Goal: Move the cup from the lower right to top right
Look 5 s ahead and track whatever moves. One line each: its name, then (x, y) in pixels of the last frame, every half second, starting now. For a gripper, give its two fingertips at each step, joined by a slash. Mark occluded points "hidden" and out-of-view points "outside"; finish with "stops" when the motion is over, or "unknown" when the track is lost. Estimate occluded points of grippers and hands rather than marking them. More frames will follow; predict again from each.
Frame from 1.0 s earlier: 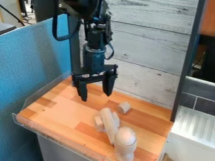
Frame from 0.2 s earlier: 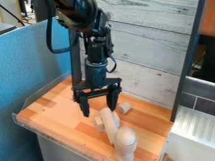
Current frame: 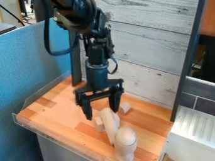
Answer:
wooden egg cup with egg: (125, 144) (125, 144) (125, 144) (124, 146) (125, 145) (127, 144) (131, 127) (137, 111) (147, 118) (147, 119) (146, 120)
black robot gripper: (89, 119)/(115, 112) (101, 127)/(126, 118) (106, 133)/(130, 125) (108, 140)/(132, 132) (112, 142)/(134, 134) (114, 141)/(135, 134) (120, 124)/(138, 117) (128, 109)/(143, 101) (138, 115)/(152, 108) (139, 117)/(154, 110) (127, 95)/(144, 87)

